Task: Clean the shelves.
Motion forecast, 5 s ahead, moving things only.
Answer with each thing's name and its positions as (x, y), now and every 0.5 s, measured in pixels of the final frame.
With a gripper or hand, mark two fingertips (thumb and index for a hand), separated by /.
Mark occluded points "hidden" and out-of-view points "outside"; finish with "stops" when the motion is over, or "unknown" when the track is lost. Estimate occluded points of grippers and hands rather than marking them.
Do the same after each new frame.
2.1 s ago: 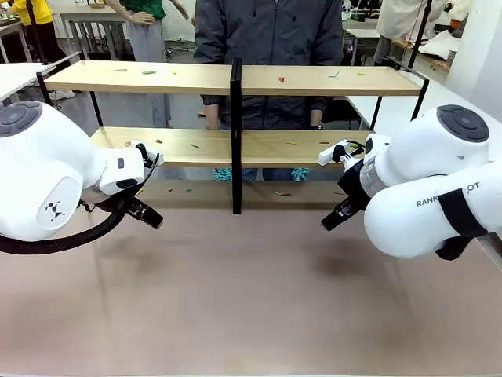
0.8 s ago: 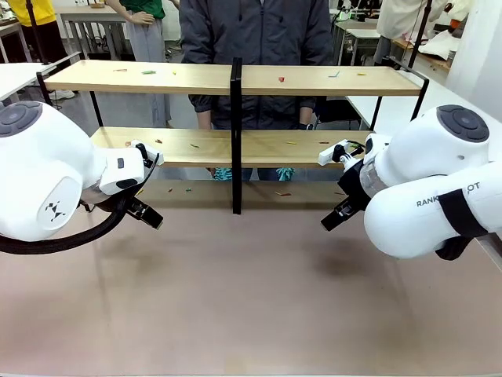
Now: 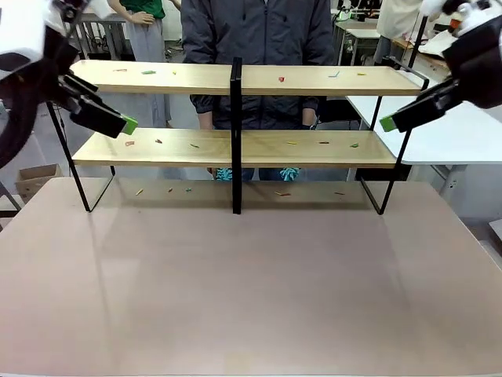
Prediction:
turquoise microfiber duster: (224, 172) (236, 159) (287, 97) (254, 11) (230, 9) (206, 8) (182, 6) (173, 17) (168, 24) (172, 27) (174, 27)
hand on the left: (220, 161)/(214, 174) (229, 143)/(226, 154) (259, 69)/(263, 80) (265, 0)/(276, 2) (248, 3)/(252, 5) (230, 5)/(227, 8) (213, 8)/(202, 12) (209, 13)/(199, 17) stops
robot's left gripper: (136, 131)/(103, 98) (120, 113)/(92, 93) outside outside (40, 94)/outside (44, 94)/outside (42, 68)/outside (46, 67)/(1, 52) (80, 78)/(37, 61) (112, 89)/(64, 77) (115, 78)/(61, 63)
robot's right gripper: (415, 105)/(379, 126) (382, 149)/(353, 155) (462, 91)/(449, 57) (463, 93)/(451, 58) (450, 100)/(435, 69) (449, 102)/(434, 72) (448, 103)/(434, 74) (434, 98)/(415, 74) (424, 102)/(403, 80) (418, 105)/(396, 85) (416, 110)/(394, 90)

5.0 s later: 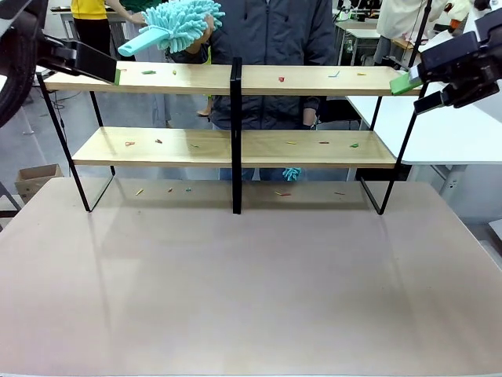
turquoise microfiber duster: (174, 27) (179, 27) (185, 27) (189, 24) stops
hand on the left: (209, 15)/(202, 19) (212, 15)/(204, 19) (216, 14)/(208, 18) (218, 11)/(210, 16) stops
robot's left gripper: (115, 78)/(61, 63) (115, 81)/(61, 66) (117, 81)/(62, 67) (117, 81)/(62, 67) (117, 81)/(62, 67) (117, 81)/(62, 67) (117, 81)/(62, 67) (117, 81)/(62, 67) (117, 81)/(62, 67) (124, 77)/(77, 68) outside/(54, 22)
robot's right gripper: (416, 110)/(394, 90) (412, 108)/(389, 89) (396, 100)/(363, 80) (391, 99)/(348, 76) (391, 90)/(342, 70) (408, 75)/(350, 64) (415, 69)/(355, 64) (410, 74)/(351, 69) stops

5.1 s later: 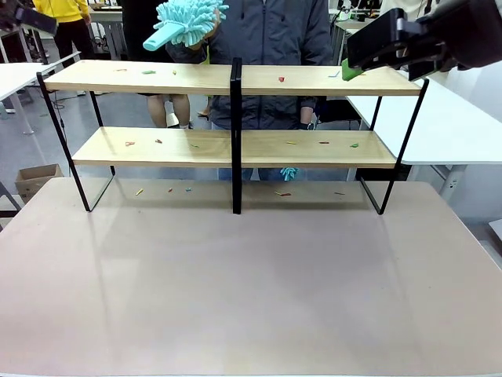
turquoise microfiber duster: (188, 21) (187, 18) (184, 18) (182, 20) (180, 19) (155, 9) (129, 0) hidden hidden hidden (2, 8)
turquoise microfiber duster: (289, 171) (289, 171) (289, 171) (289, 171) (292, 171) (300, 171) (307, 172) (310, 175) (313, 177) (298, 172) (278, 165)
hand on the left: (217, 9)/(209, 14) (216, 7)/(208, 12) (215, 8)/(207, 12) (213, 10)/(205, 14) (213, 9)/(205, 14) (221, 55)/(213, 61) (227, 112)/(220, 119) (227, 140)/(220, 147) (227, 169)/(220, 174) (236, 156)/(230, 162) (247, 132)/(242, 139)
hand on the right: (296, 158)/(299, 167) (296, 158)/(299, 167) (296, 158)/(299, 167) (296, 158)/(299, 167) (299, 158)/(302, 167) (307, 158)/(310, 167) (314, 160)/(317, 169) (315, 165)/(320, 174) (317, 169)/(323, 179) (316, 166)/(321, 176) (314, 161)/(318, 171)
robot's left gripper: outside/(57, 26) outside/(101, 36) (158, 13)/(153, 59) (165, 23)/(164, 36) (166, 31)/(165, 33) (165, 24)/(164, 30) outside/(29, 6) outside outside outside outside

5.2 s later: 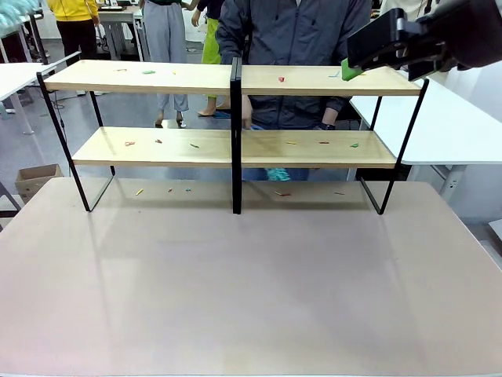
turquoise microfiber duster: (2, 8) (82, 187) (80, 185) (155, 220) (200, 239) (226, 248) (244, 227) (252, 221) (257, 222) (257, 217) (257, 212)
turquoise microfiber duster: (271, 162) (216, 112) (217, 156) (204, 164) hidden hidden hidden hidden hidden hidden hidden
hand on the left: (251, 123)/(247, 130) (213, 75)/(208, 84) (222, 121)/(214, 127) (212, 124)/(205, 129) (197, 125)/(188, 130) (177, 123)/(167, 129) (170, 123)/(161, 129) outside outside outside outside
hand on the right: (313, 159)/(317, 169) (300, 148)/(302, 158) (299, 143)/(301, 153) (297, 142)/(299, 152) (295, 141)/(298, 151) (294, 139)/(297, 149) (294, 139)/(296, 149) (294, 140)/(296, 150) (293, 141)/(296, 151) (296, 151)/(298, 160) (299, 160)/(300, 170)
robot's left gripper: outside outside outside (81, 248)/(79, 245) (194, 273)/(189, 269) (185, 276)/(181, 273) (212, 261)/(207, 259) (238, 254)/(233, 253) (243, 252)/(238, 251) (242, 239)/(237, 238) (250, 230)/(245, 229)

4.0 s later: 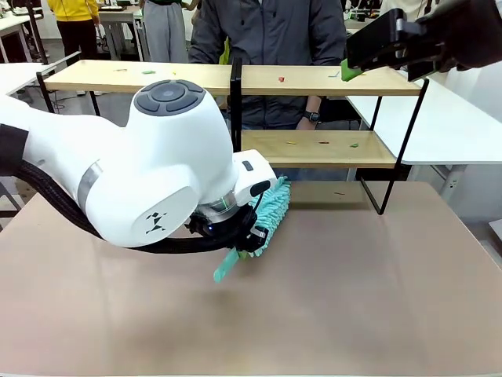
turquoise microfiber duster: (257, 222) (257, 217) (257, 212) (256, 207) (278, 206) (300, 205) (314, 217) (322, 236) (330, 255) (346, 256) (331, 220)
turquoise microfiber duster: hidden hidden hidden hidden hidden (196, 52) (169, 49) (124, 44) (79, 40) (50, 33) (188, 49)
pink paper clip: (120, 70) hidden hidden hidden hidden hidden hidden hidden hidden (71, 253) (71, 253)
green paper clip: (149, 72) (149, 72) (149, 72) (149, 72) (149, 72) (149, 72) hidden hidden hidden (86, 255) (86, 255)
yellow paper clip: (174, 73) (174, 73) (174, 73) (174, 73) (174, 73) (174, 73) hidden hidden hidden (116, 246) hidden
red paper clip: hidden hidden hidden (285, 194) hidden hidden hidden hidden hidden (391, 294) (391, 294)
dark pink paper clip: (339, 193) (339, 193) (339, 193) (339, 193) (339, 193) (339, 193) (347, 199) (361, 207) (376, 216) (378, 216) hidden
hand on the left: outside outside outside outside outside (167, 43)/(162, 52) (147, 38)/(141, 45) (114, 30)/(105, 35) (81, 22)/(69, 24) (75, 4)/(63, 6) (135, 38)/(122, 42)
hand on the right: (293, 141)/(296, 151) (296, 151)/(298, 160) (299, 160)/(300, 170) (301, 170)/(303, 180) (298, 162)/(299, 171) (294, 153)/(296, 163) (293, 149)/(295, 159) (293, 149)/(295, 159) (293, 149)/(295, 159) (294, 148)/(296, 158) (289, 152)/(292, 162)
robot's left gripper: (243, 252)/(238, 251) (242, 239)/(237, 238) (250, 230)/(245, 229) (256, 230)/(251, 229) (274, 233)/(269, 232) (295, 228)/(290, 227) (305, 231)/(301, 230) (313, 239)/(309, 238) (293, 264)/(290, 261) (300, 270)/(297, 267) (284, 250)/(280, 247)

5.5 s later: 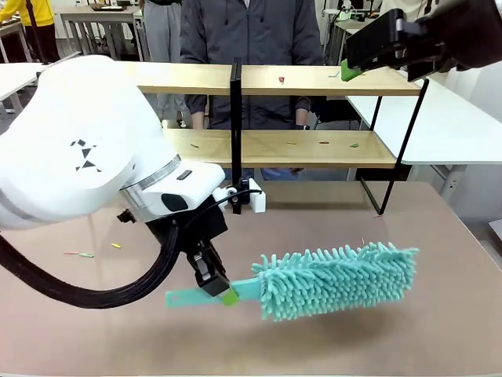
turquoise microfiber duster: (304, 286) (242, 217) (179, 148) (2, 49) hidden hidden hidden (27, 106) (71, 116) (115, 127) (141, 133)
turquoise microfiber duster: hidden hidden hidden (239, 120) (262, 112) (300, 114) (338, 116) (361, 117) hidden hidden hidden
yellow paper clip: (292, 143) (292, 143) (292, 143) (292, 143) (292, 143) (330, 164) (368, 186) (391, 199) stops
brown paper clip: (324, 143) (324, 143) (324, 143) (324, 143) (324, 143) (352, 164) (379, 185) (396, 197) stops
hand on the left: (202, 145)/(197, 153) (202, 145)/(196, 153) (201, 145)/(195, 152) (221, 106)/(215, 113) (261, 69)/(256, 77) (284, 78)/(282, 88) (306, 87)/(307, 99) (307, 103)/(307, 115) (274, 128)/(272, 139) (240, 153)/(237, 163) (220, 168)/(216, 177)
hand on the right: (293, 161)/(295, 172) (295, 160)/(298, 170) (297, 159)/(301, 169) (296, 150)/(299, 160) (304, 145)/(306, 155) (310, 145)/(313, 155) (317, 145)/(319, 155) (319, 148)/(321, 158) (313, 156)/(315, 165) (308, 164)/(310, 172) (305, 169)/(307, 176)
robot's left gripper: (232, 301)/(231, 296) (225, 299)/(224, 294) (111, 206)/(112, 203) outside outside outside outside outside outside (70, 212)/(67, 214) (115, 155)/(112, 158)

